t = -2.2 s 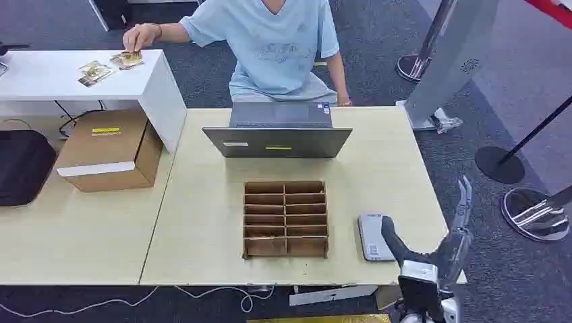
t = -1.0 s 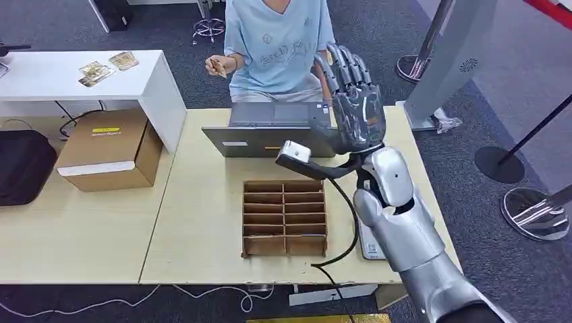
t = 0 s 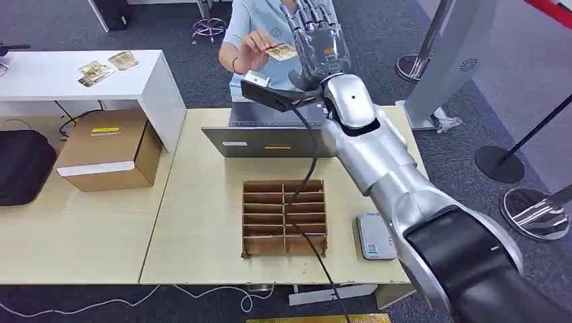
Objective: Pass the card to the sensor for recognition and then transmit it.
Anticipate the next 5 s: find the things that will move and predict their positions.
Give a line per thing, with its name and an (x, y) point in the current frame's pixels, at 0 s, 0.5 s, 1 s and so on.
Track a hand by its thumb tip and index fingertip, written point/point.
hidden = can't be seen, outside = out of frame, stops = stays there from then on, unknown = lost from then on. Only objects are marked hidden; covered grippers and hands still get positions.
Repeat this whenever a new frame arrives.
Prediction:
gold patterned card: (282, 52) (284, 63) (285, 60) (292, 37) (311, 28) (357, 58) (404, 115) (410, 163) (415, 197) (419, 211) (421, 215)
robot hand: (292, 75)/(282, 6) (293, 76)/(281, 10) (294, 71)/(285, 25) (302, 42)/(302, 30) (322, 34)/(327, 22) (369, 64)/(378, 57) (414, 121)/(424, 116) (420, 168)/(429, 162) (425, 202)/(434, 196) (430, 215)/(438, 210) (431, 220)/(439, 213)
human hand on the left: (267, 52)/(272, 46) (270, 59)/(276, 53) (270, 58)/(275, 53) (274, 41)/(279, 34) (277, 57)/(279, 54) (272, 97)/(271, 102) stops

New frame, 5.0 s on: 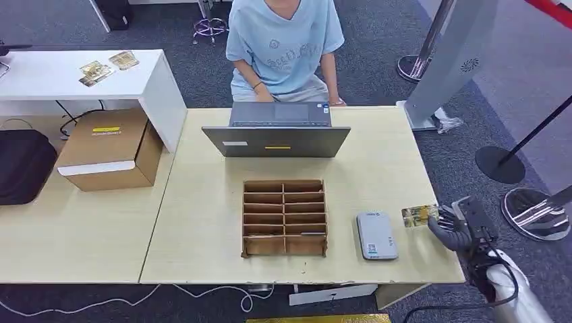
gold patterned card: (421, 215) (417, 216) (406, 219) (393, 227) (387, 232) (386, 231) (386, 230) (391, 218) (398, 203) (384, 159) (370, 115)
robot hand: (431, 220)/(439, 213) (427, 220)/(435, 214) (417, 222)/(424, 216) (404, 229)/(411, 223) (398, 233)/(403, 226) (396, 232)/(401, 225) (396, 230)/(400, 223) (402, 219)/(406, 212) (409, 205)/(414, 198) (394, 162)/(398, 154) (379, 119)/(383, 110)

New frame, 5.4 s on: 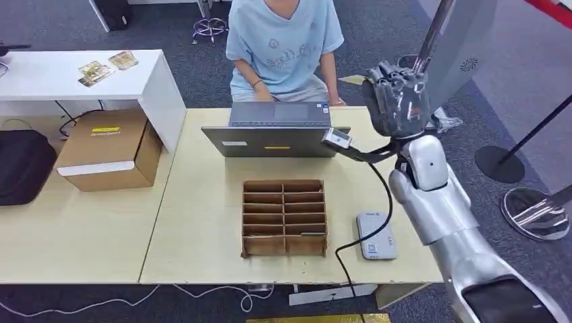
gold patterned card: (359, 80) (332, 65) (305, 49) (307, 52) (308, 54) (303, 62) (298, 69) (254, 34) (147, 42) (140, 54) (138, 55)
robot hand: (366, 84)/(371, 74) (336, 70)/(336, 58) (305, 55)/(302, 42) (307, 58)/(304, 44) (309, 61)/(307, 46) (318, 58)/(320, 23) (327, 55)/(333, 0) (388, 31)/(429, 0) (422, 79)/(458, 43) (464, 192)/(486, 140) (413, 243)/(460, 189)
human hand on the left: (272, 97)/(271, 102) (278, 74)/(279, 79) (283, 50)/(288, 57) (289, 54)/(294, 62) (295, 59)/(299, 67) (293, 64)/(299, 72) (291, 69)/(299, 77) (251, 45)/(259, 48) (161, 40)/(159, 43) (178, 54)/(175, 53) (272, 97)/(271, 102)
human hand on the right: (333, 105)/(338, 110) (333, 105)/(338, 110) (333, 105)/(338, 110) (333, 105)/(338, 110) (333, 105)/(338, 110) (333, 105)/(338, 110) (333, 105)/(338, 110) (333, 104)/(340, 109) (335, 105)/(341, 109) (336, 105)/(343, 110) (322, 104)/(326, 108)

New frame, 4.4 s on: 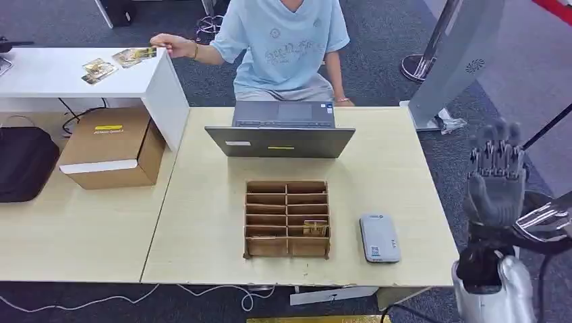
robot hand: (475, 178)/(489, 128) (424, 245)/(476, 188) (372, 232)/(395, 191) (354, 240)/(372, 196) (337, 248)/(348, 201) (334, 251)/(343, 200) (355, 246)/(366, 189) (376, 230)/(375, 174) (374, 221)/(370, 166) (370, 220)/(365, 166) (366, 223)/(360, 170)
human hand on the left: (155, 43)/(151, 41) (272, 96)/(270, 102) (273, 99)/(273, 103) (274, 99)/(275, 104) (275, 99)/(277, 104) (276, 99)/(278, 105) (275, 100)/(278, 105) (276, 100)/(279, 104) (288, 95)/(293, 99) (285, 97)/(289, 102) (281, 99)/(284, 104)
human hand on the right: (338, 105)/(344, 110) (330, 104)/(336, 109) (289, 101)/(288, 106) (295, 102)/(294, 107) (300, 103)/(299, 108) (304, 103)/(303, 109) (303, 103)/(302, 109) (299, 103)/(297, 108) (288, 95)/(280, 99) (290, 97)/(284, 102) (293, 100)/(289, 105)

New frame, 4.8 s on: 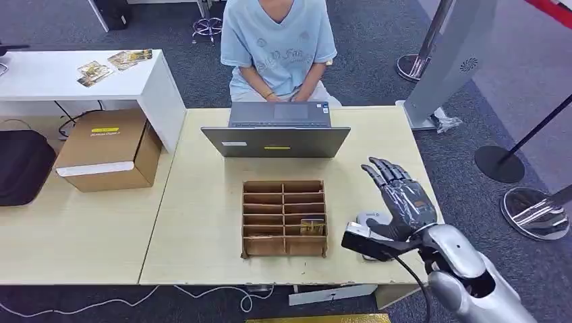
robot hand: (368, 221)/(363, 167) (363, 227)/(355, 174) (353, 226)/(344, 183) (350, 226)/(341, 181) (347, 226)/(337, 179) (344, 226)/(333, 177) (343, 224)/(332, 175) (342, 221)/(330, 174) (341, 219)/(329, 172) (340, 216)/(330, 181) (337, 217)/(326, 185)

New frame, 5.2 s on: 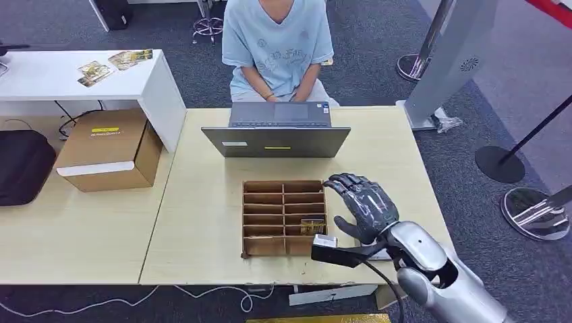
robot hand: (336, 219)/(324, 185) (330, 225)/(320, 192) (326, 228)/(315, 195) (325, 227)/(313, 193) (325, 228)/(312, 191) (324, 229)/(310, 192) (321, 231)/(307, 194) (319, 233)/(304, 197) (317, 234)/(301, 199) (318, 236)/(302, 201) (316, 230)/(308, 211)

